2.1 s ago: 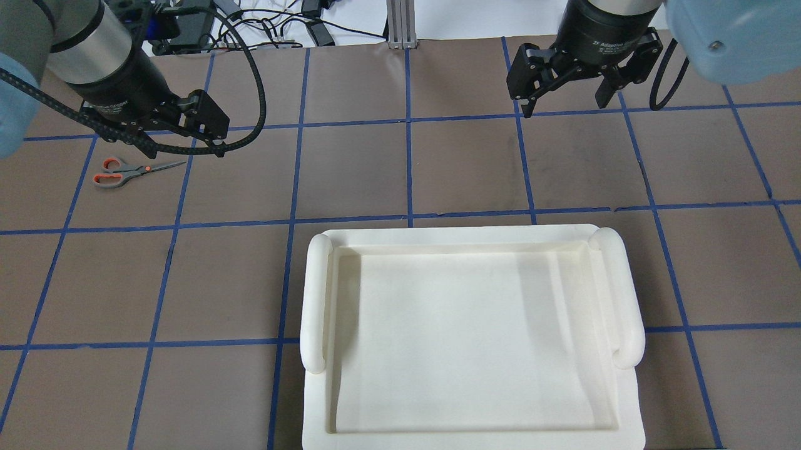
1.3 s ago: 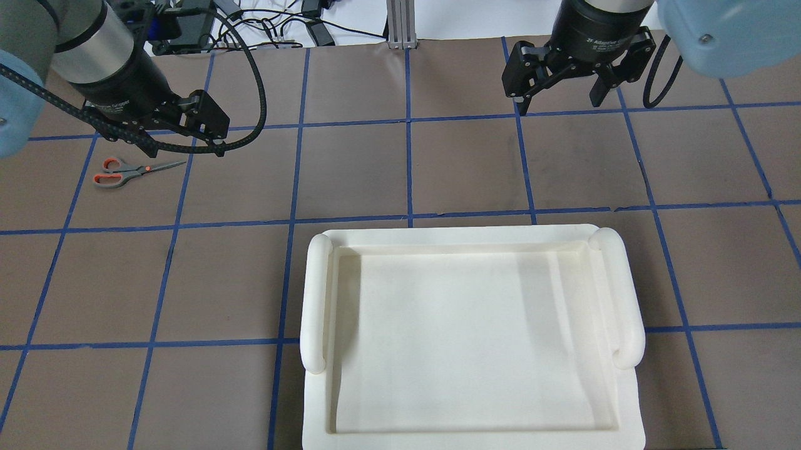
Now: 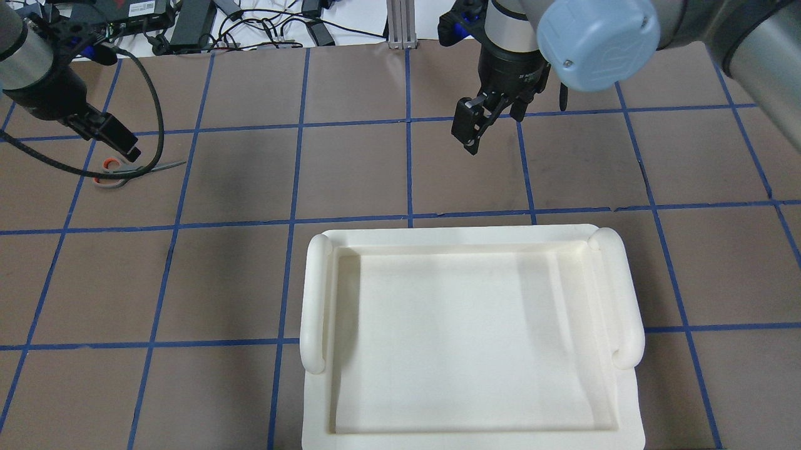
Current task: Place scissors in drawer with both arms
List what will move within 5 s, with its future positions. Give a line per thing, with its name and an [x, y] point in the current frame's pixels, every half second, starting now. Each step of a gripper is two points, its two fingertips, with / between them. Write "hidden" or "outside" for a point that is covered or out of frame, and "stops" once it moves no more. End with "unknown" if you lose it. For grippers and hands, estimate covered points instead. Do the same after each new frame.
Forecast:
orange and grey scissors: [134, 171] [134, 171] [134, 171] [134, 171] [134, 171] [134, 171] [134, 171] [134, 171] [135, 170] [136, 165] [133, 151]
robot's left gripper: [96, 138]/[138, 157] [91, 138]/[116, 169] [109, 134]/[116, 172] [106, 140]/[106, 177] [117, 141]/[114, 177] [133, 149]/[129, 182] [139, 154]/[136, 185] [142, 157]/[138, 187] [143, 158]/[139, 185] [142, 159]/[140, 172] [140, 144]/[137, 157]
robot's right gripper: [473, 150]/[515, 120] [447, 169]/[483, 139] [440, 183]/[467, 149] [439, 202]/[454, 165] [434, 233]/[439, 194] [440, 249]/[436, 210] [444, 259]/[438, 221] [442, 254]/[437, 216] stops

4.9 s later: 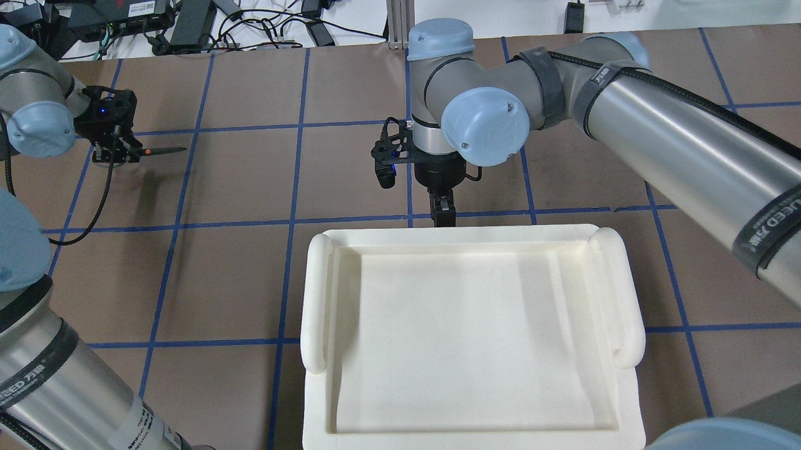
orange and grey scissors: [135, 154] [125, 140] [118, 140] [116, 144] stops
wooden drawer with white handle: hidden hidden hidden [451, 297] [450, 287] [449, 274] [448, 261] [447, 249] [447, 237] [446, 232] [445, 228]
robot's left gripper: [141, 148]/[138, 160] [129, 134]/[126, 147] [124, 134]/[120, 148] [124, 139]/[119, 153] stops
robot's right gripper: [444, 250]/[439, 214] [446, 250]/[441, 214] [445, 243]/[440, 207] [443, 231]/[438, 195] [443, 216]/[438, 181] [444, 205]/[439, 170] [444, 194]/[439, 160] [444, 181]/[438, 146] [442, 172]/[435, 137] [441, 167]/[433, 131] [439, 162]/[431, 126]

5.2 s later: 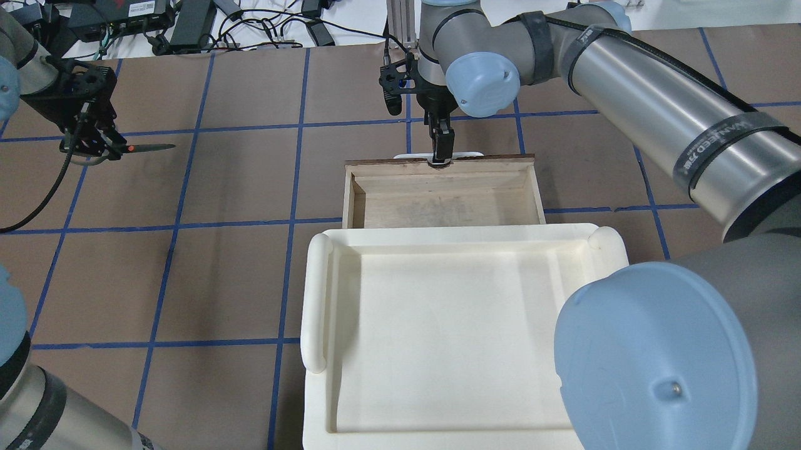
orange and grey scissors: [118, 150] [120, 150] [126, 148] [165, 137] [225, 128] [287, 133] [350, 155] [396, 184] [415, 200] [419, 209] [417, 216]
robot's left gripper: [124, 145]/[119, 158] [126, 146]/[121, 159] [132, 144]/[127, 157] [168, 133]/[164, 147] [231, 123]/[227, 137] [290, 124]/[288, 139] [352, 151]/[350, 167] [397, 180]/[394, 196] [423, 198]/[421, 214] [416, 213]/[414, 229] [414, 210]/[411, 232]
robot's right gripper: [439, 161]/[431, 125] [438, 157]/[432, 120] [441, 141]/[445, 101] [464, 123]/[488, 83] [488, 107]/[538, 79] [517, 103]/[579, 83] [527, 109]/[595, 100] [532, 108]/[601, 102] stops

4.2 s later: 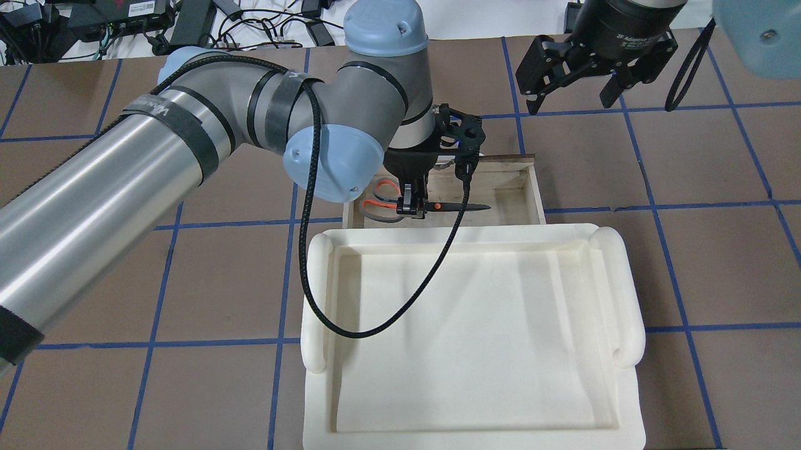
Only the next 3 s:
orange and grey scissors: [421, 205] [418, 212] [416, 218] [414, 225] stops
robot's left gripper: [421, 201]/[419, 218] [414, 217]/[412, 233] [411, 198]/[410, 229] [357, 146]/[380, 176] [269, 112]/[319, 123] [196, 119]/[253, 117] [167, 134]/[229, 130]

